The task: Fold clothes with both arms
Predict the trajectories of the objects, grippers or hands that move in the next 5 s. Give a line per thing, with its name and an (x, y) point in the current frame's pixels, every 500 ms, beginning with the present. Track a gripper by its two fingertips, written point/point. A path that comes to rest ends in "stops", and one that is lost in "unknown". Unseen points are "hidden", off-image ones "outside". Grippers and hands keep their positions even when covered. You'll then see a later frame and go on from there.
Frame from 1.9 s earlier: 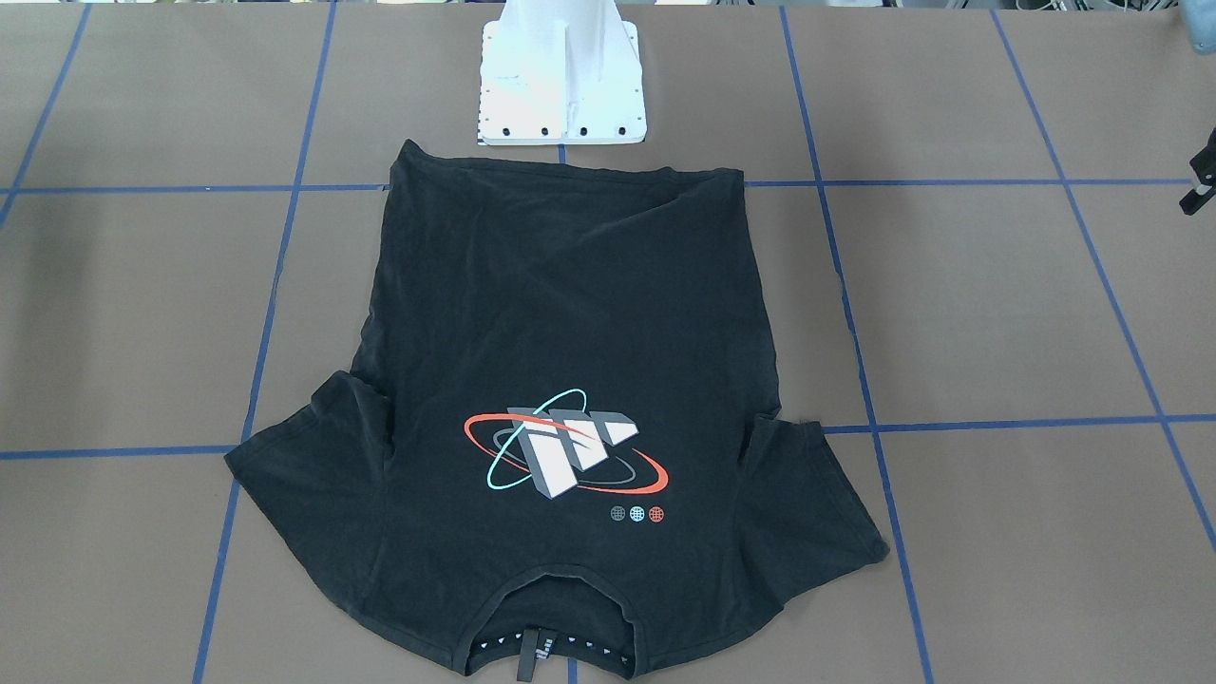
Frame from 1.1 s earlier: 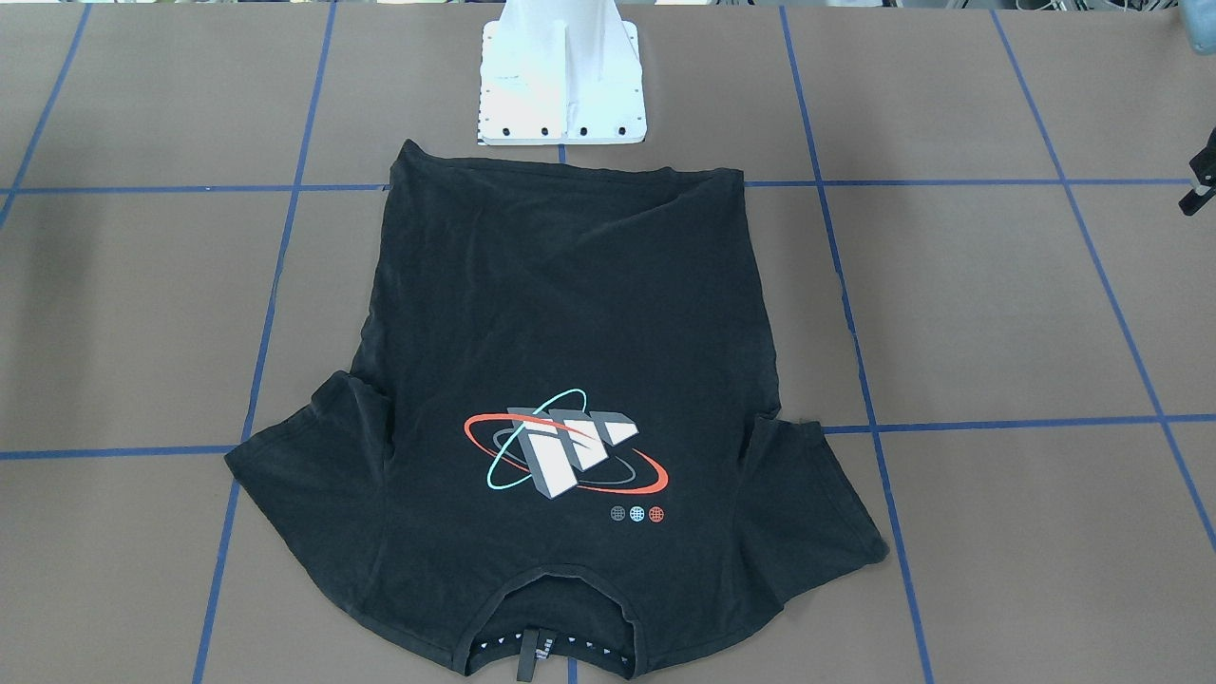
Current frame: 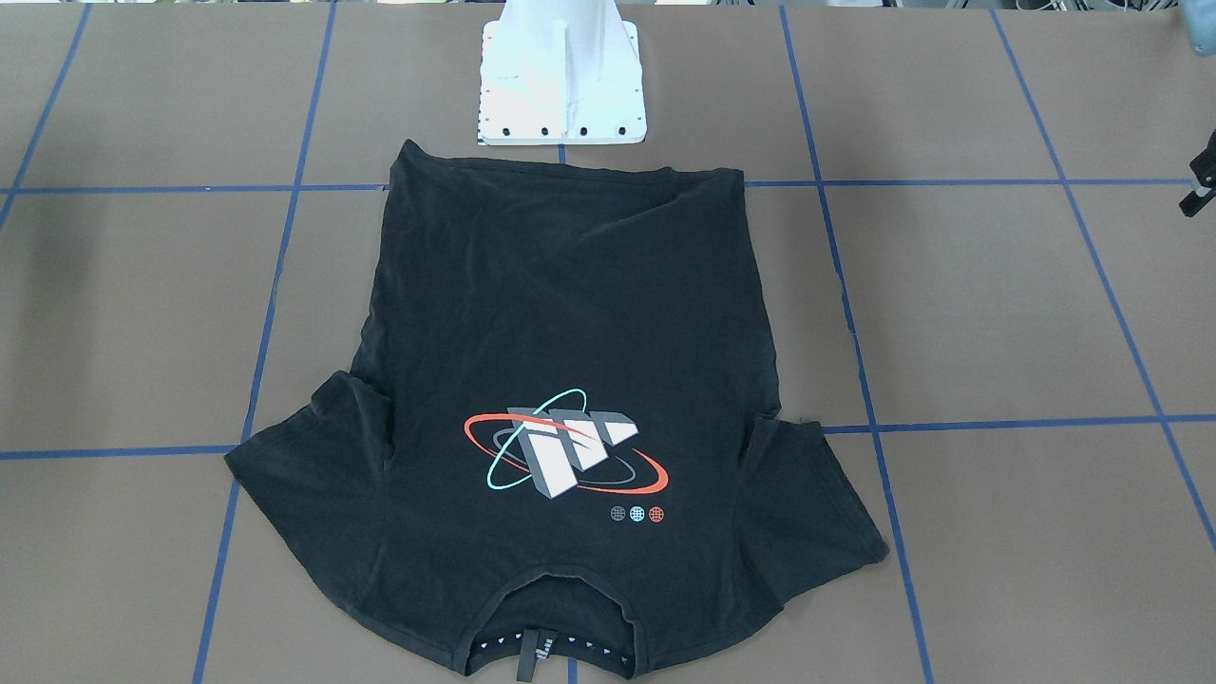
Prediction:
robot's right gripper: outside outside outside (76, 349)/(7, 349) (176, 401)/(110, 393) (219, 468)/(156, 457) (243, 469)/(184, 457) (248, 466)/(203, 456) (237, 460)/(235, 460) (262, 455)/(262, 455) (370, 477)/(369, 477)

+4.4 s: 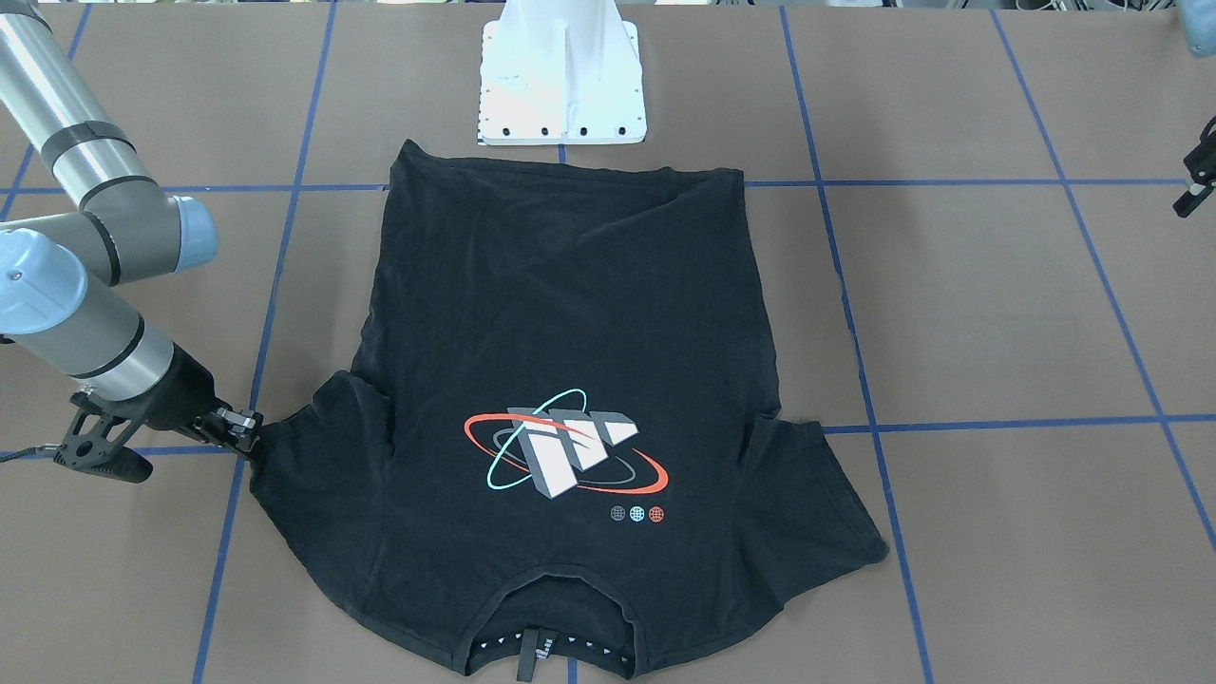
robot's left gripper: outside/(1182, 217) outside/(1182, 223) outside/(1174, 233) (1137, 321)/(1065, 298) (989, 405)/(920, 383) (946, 492)/(879, 471) (923, 539)/(867, 522) (907, 547)/(862, 533) (900, 555)/(865, 544) (879, 553)/(879, 553) (860, 527)/(860, 527)
robot's right gripper: (258, 454)/(257, 454) (353, 474)/(352, 473) (446, 499)/(445, 499) (470, 506)/(451, 498) (470, 472)/(408, 453) (414, 424)/(355, 408) (389, 405)/(331, 391) stops

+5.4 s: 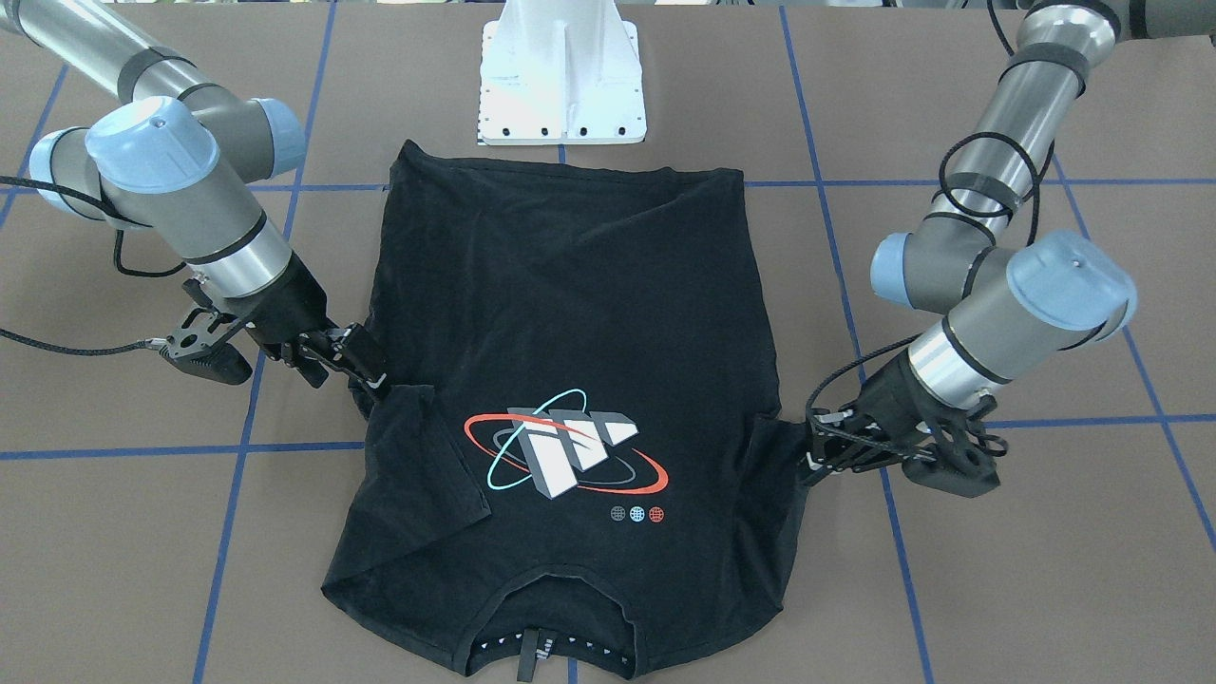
robot's left gripper: (799, 480)/(799, 480) (689, 489)/(688, 489) (686, 502)/(659, 500) (730, 419)/(665, 405) (743, 376)/(681, 358) (745, 375)/(683, 357) (748, 375)/(686, 358) (749, 376)/(687, 358) (750, 375)/(689, 359) (759, 329)/(705, 318) (742, 233)/(693, 232)
robot's right gripper: (381, 399)/(324, 384) (380, 399)/(323, 385) (385, 396)/(329, 381) (381, 316)/(334, 299) (394, 193)/(351, 181) (416, 151)/(371, 144) (442, 149)/(399, 139) (437, 156)/(397, 147) (424, 163)/(407, 159) (400, 148)/(399, 148) (392, 138)/(392, 138)

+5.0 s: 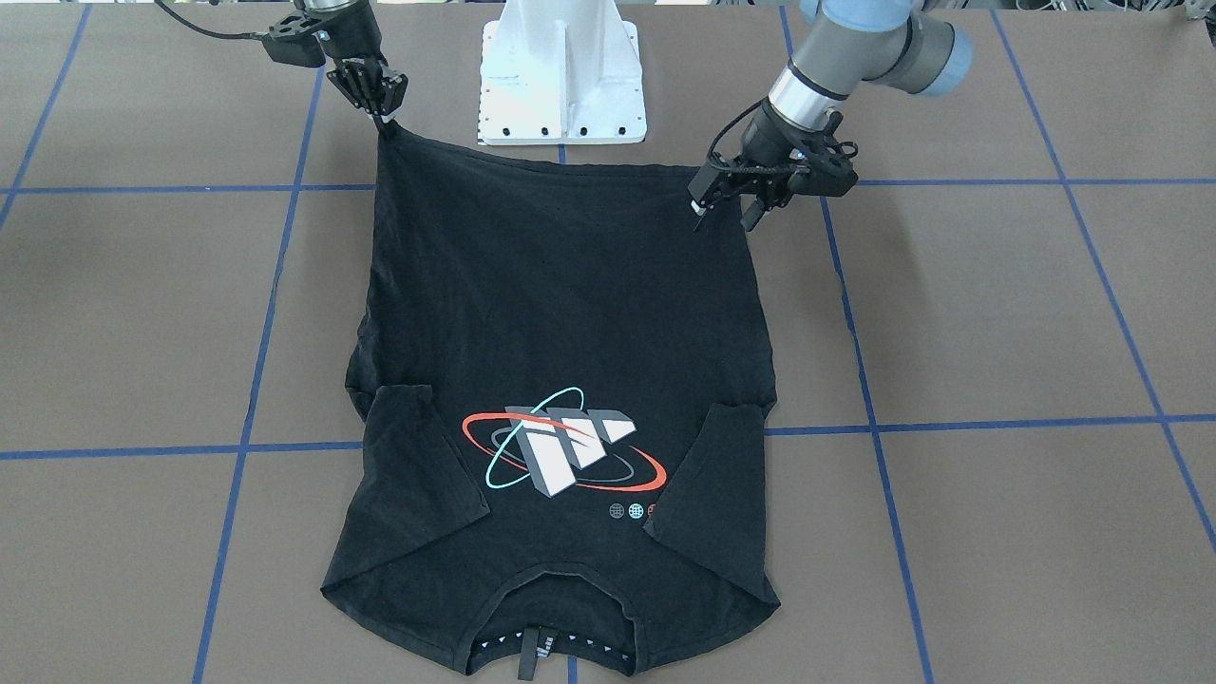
black printed T-shirt: (559, 412) (559, 412) (559, 412) (559, 412) (559, 412) (559, 394) (557, 384) (559, 425) (561, 467) (562, 480) (562, 487)
robot's left gripper: (742, 233)/(693, 232) (753, 179)/(705, 180) (751, 171)/(706, 173) (747, 177)/(710, 179) (726, 179)/(724, 179) (714, 145)/(712, 145) (716, 116)/(715, 116) (749, 238)/(747, 238) (778, 374)/(776, 375) (787, 481)/(785, 481) (802, 547)/(797, 551)
robot's right gripper: (392, 138)/(392, 138) (394, 138)/(393, 138) (394, 137)/(393, 137) (395, 137)/(394, 137) (395, 137)/(394, 137) (386, 132)/(385, 131) (342, 128)/(341, 127) (329, 210)/(328, 209) (323, 363)/(322, 363) (314, 493)/(313, 492) (328, 560)/(322, 555)

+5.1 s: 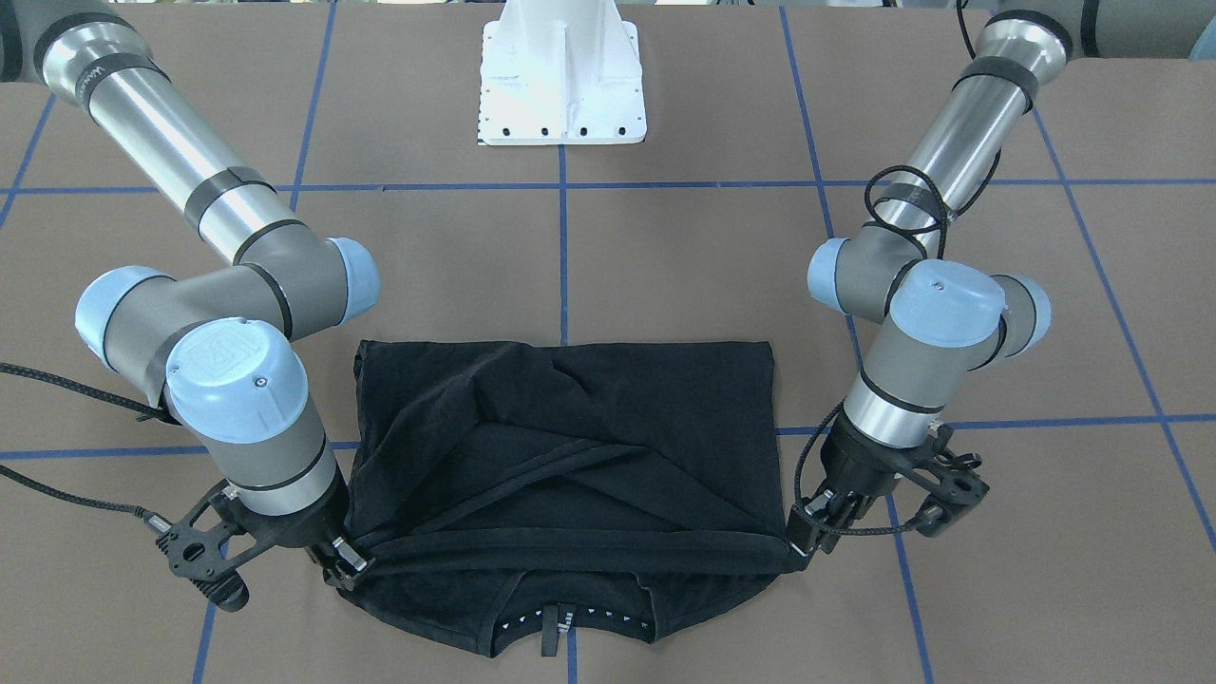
black printed T-shirt: (562, 488) (562, 488) (561, 488) (560, 488) (560, 488) (560, 488) (557, 477) (536, 410) (514, 342) stops
robot's left gripper: (815, 553)/(797, 563) (846, 548)/(799, 574) (849, 544)/(802, 569) (849, 542)/(802, 567) (852, 540)/(805, 564) (860, 536)/(813, 560) (861, 531)/(814, 554) (857, 513)/(812, 533) (856, 463)/(811, 476) (840, 408)/(795, 417) (775, 357)/(733, 363)
robot's right gripper: (345, 579)/(321, 558) (360, 544)/(309, 499) (375, 411)/(332, 378) (384, 359)/(344, 329) (389, 354)/(351, 327) (379, 347)/(373, 343) (368, 341)/(368, 341) (371, 236)/(371, 236) (434, 100)/(433, 100) (454, 95)/(426, 78) (415, 157)/(372, 130)

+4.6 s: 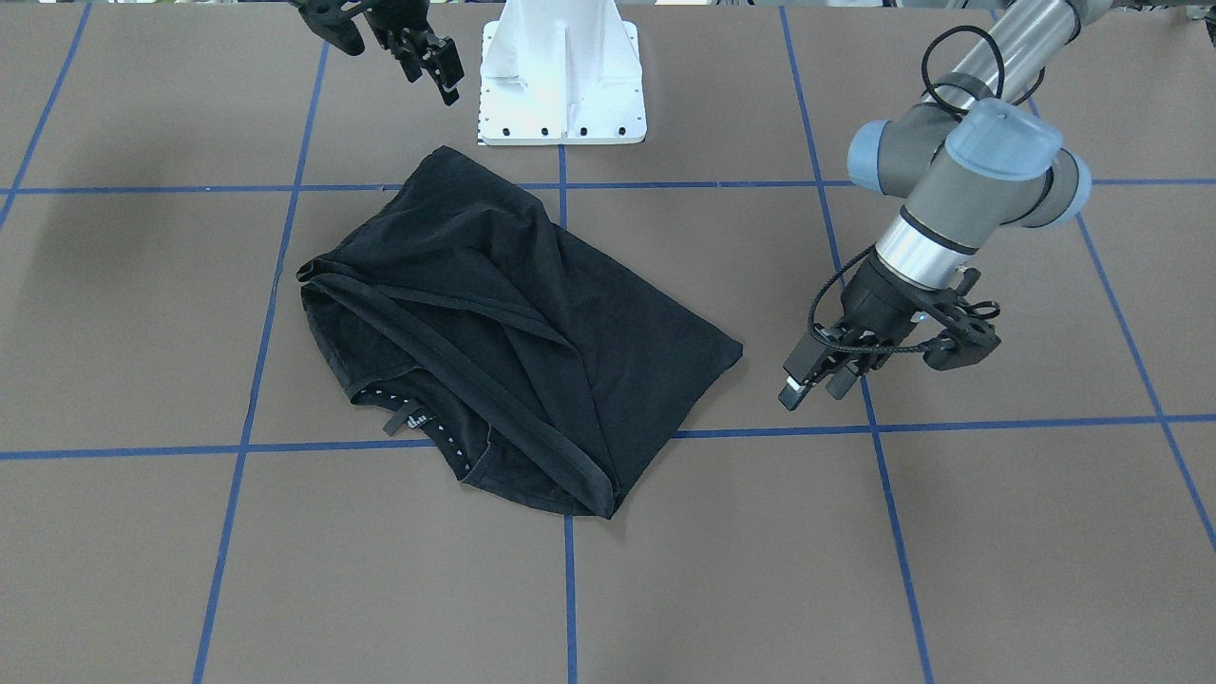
black printed T-shirt: (513, 338) (513, 338) (513, 338) (516, 340) (532, 352) (554, 408) (567, 440) stops
robot's left gripper: (829, 397)/(785, 406) (767, 353)/(727, 359) (747, 346)/(717, 350) (729, 347)/(727, 347) (757, 388)/(756, 388) (743, 539)/(741, 539) (697, 622)/(694, 623) (744, 540)/(684, 543) (801, 454)/(744, 451) (805, 438)/(747, 436) (806, 437)/(748, 435)
robot's right gripper: (451, 103)/(420, 83) (409, 165)/(365, 139) (397, 186)/(352, 158) (396, 191)/(351, 163) (395, 198)/(351, 169) (393, 200)/(349, 171) (393, 203)/(349, 174) (441, 237)/(396, 208) (475, 260)/(435, 231) (479, 268)/(450, 239) (481, 275)/(454, 248)

